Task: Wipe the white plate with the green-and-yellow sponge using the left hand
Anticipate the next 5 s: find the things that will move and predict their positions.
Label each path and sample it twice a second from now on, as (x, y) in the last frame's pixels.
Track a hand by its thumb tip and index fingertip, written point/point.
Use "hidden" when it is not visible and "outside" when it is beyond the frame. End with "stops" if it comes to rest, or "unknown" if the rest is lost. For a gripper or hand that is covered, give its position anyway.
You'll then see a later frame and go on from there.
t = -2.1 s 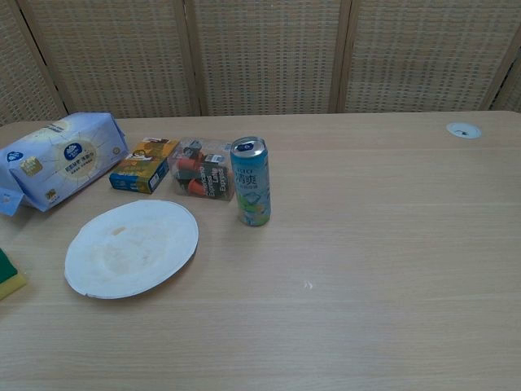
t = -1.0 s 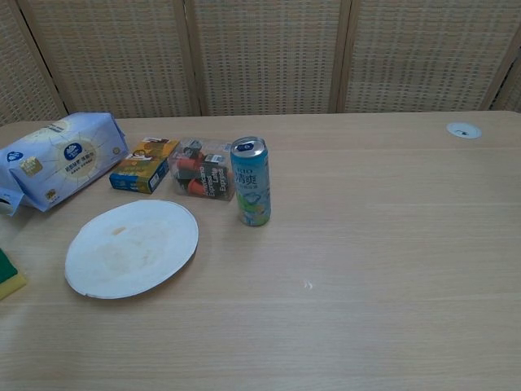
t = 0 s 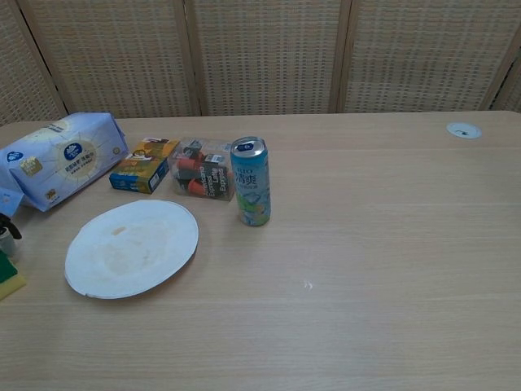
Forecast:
green-and-yellow sponge: (2, 275) (10, 256) (66, 215) (105, 211) (120, 217) (131, 228) (121, 226) (142, 235) (154, 231) (159, 244) (160, 241)
white paper plate: (131, 248) (131, 248) (131, 248) (131, 248) (131, 248) (135, 248) (133, 241) (154, 252) (168, 265) (168, 266) (172, 263)
left robot hand: (0, 287)/(12, 255) (0, 272)/(24, 237) (51, 233)/(80, 192) (96, 228)/(114, 188) (115, 233)/(129, 196) (128, 242)/(142, 206) (120, 240)/(133, 204) (141, 251)/(155, 214) (151, 247)/(164, 209) (157, 259)/(173, 222) (159, 257)/(174, 219)

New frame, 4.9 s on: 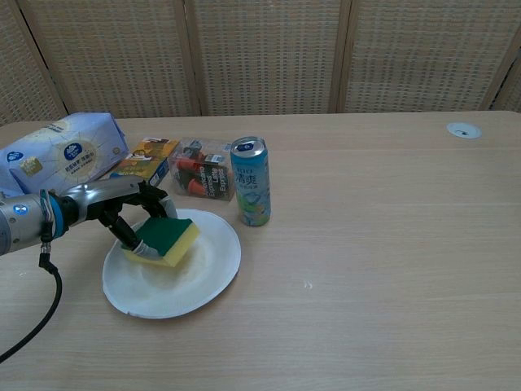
green-and-yellow sponge: (161, 242) (156, 239) (164, 242) (166, 236) (163, 234) (161, 242) (168, 242) (173, 245) (122, 216) (65, 243) (94, 234)
left robot hand: (160, 257)/(175, 219) (155, 255)/(170, 218) (163, 259)/(178, 221) (162, 254)/(179, 215) (161, 253)/(177, 214) (159, 260)/(177, 223) (167, 260)/(183, 222) (171, 263)/(189, 225) (122, 235)/(140, 197) (61, 261)/(82, 223) (68, 241)/(107, 165)

